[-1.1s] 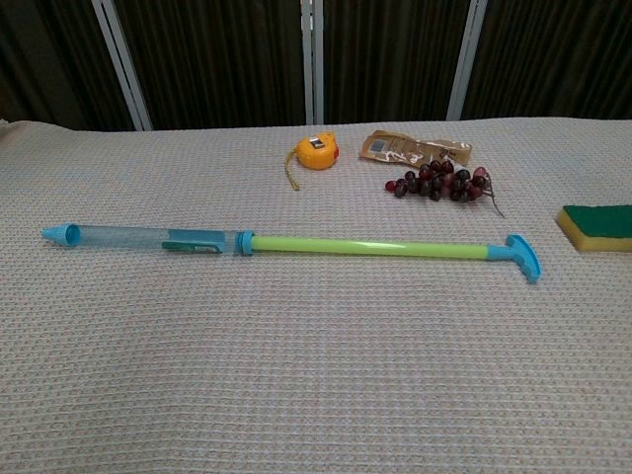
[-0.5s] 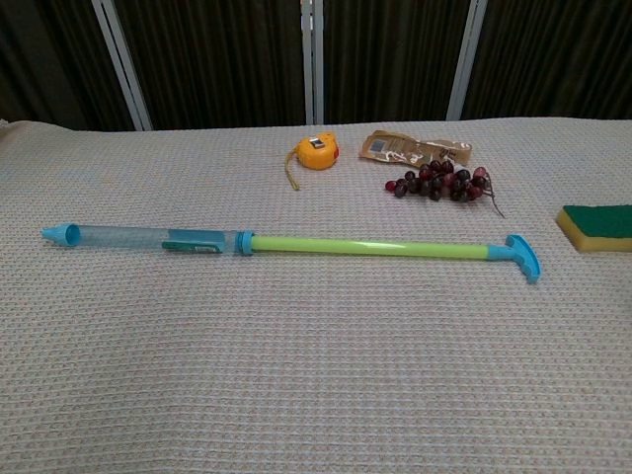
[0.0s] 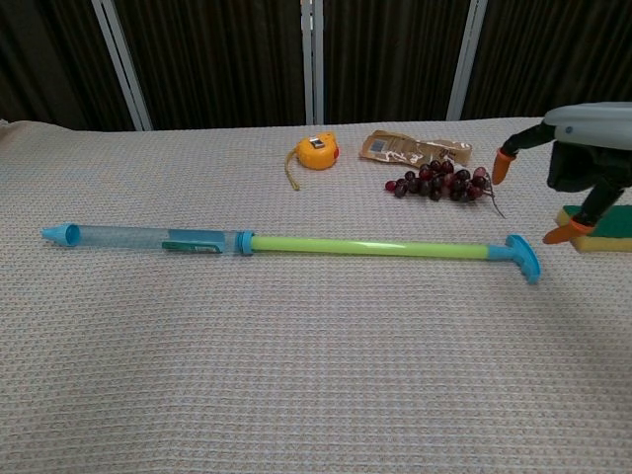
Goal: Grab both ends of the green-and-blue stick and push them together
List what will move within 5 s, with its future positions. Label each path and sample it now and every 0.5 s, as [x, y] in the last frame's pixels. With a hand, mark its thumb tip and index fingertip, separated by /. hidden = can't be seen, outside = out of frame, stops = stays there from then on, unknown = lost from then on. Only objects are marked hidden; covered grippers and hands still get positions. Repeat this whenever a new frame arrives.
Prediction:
green-and-blue water pump stick: [291, 245] [291, 245] [291, 245] [291, 245] [290, 246] [290, 246] [291, 245] [292, 244] [295, 239] [300, 227] [308, 222]
left robot hand: outside outside outside outside outside outside [49, 252]/[68, 220] [78, 245]/[92, 223] [94, 241]/[105, 223] [113, 230]/[123, 211] [155, 227]/[165, 208]
right robot hand: [544, 241]/[496, 183] [471, 258]/[452, 233] [489, 263]/[476, 243] [498, 264]/[487, 245] [495, 263]/[488, 247] [495, 262]/[489, 245] [496, 259]/[489, 243] [496, 257]/[489, 242] [493, 251]/[486, 236] [481, 241]/[474, 225] [454, 236]/[448, 220]

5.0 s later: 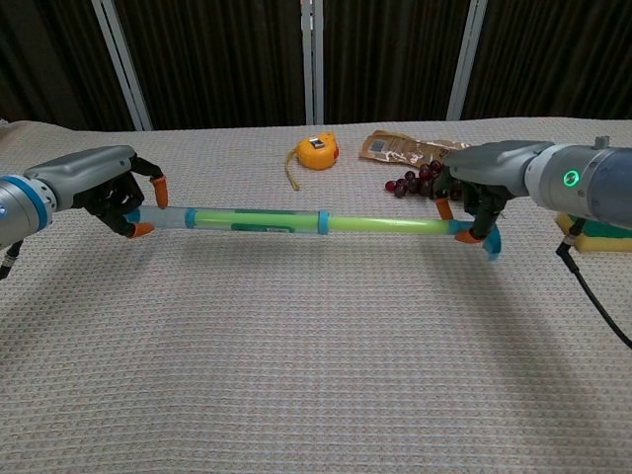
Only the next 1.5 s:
green-and-blue water pump stick: [308, 222] [313, 226] [323, 246] [323, 256]
left robot hand: [153, 227]/[163, 207] [188, 231]/[198, 211] [186, 233]/[212, 162] [87, 208]/[109, 103]
right robot hand: [455, 236]/[449, 220] [429, 238]/[423, 222] [445, 256]/[399, 179] [514, 219]/[457, 122]

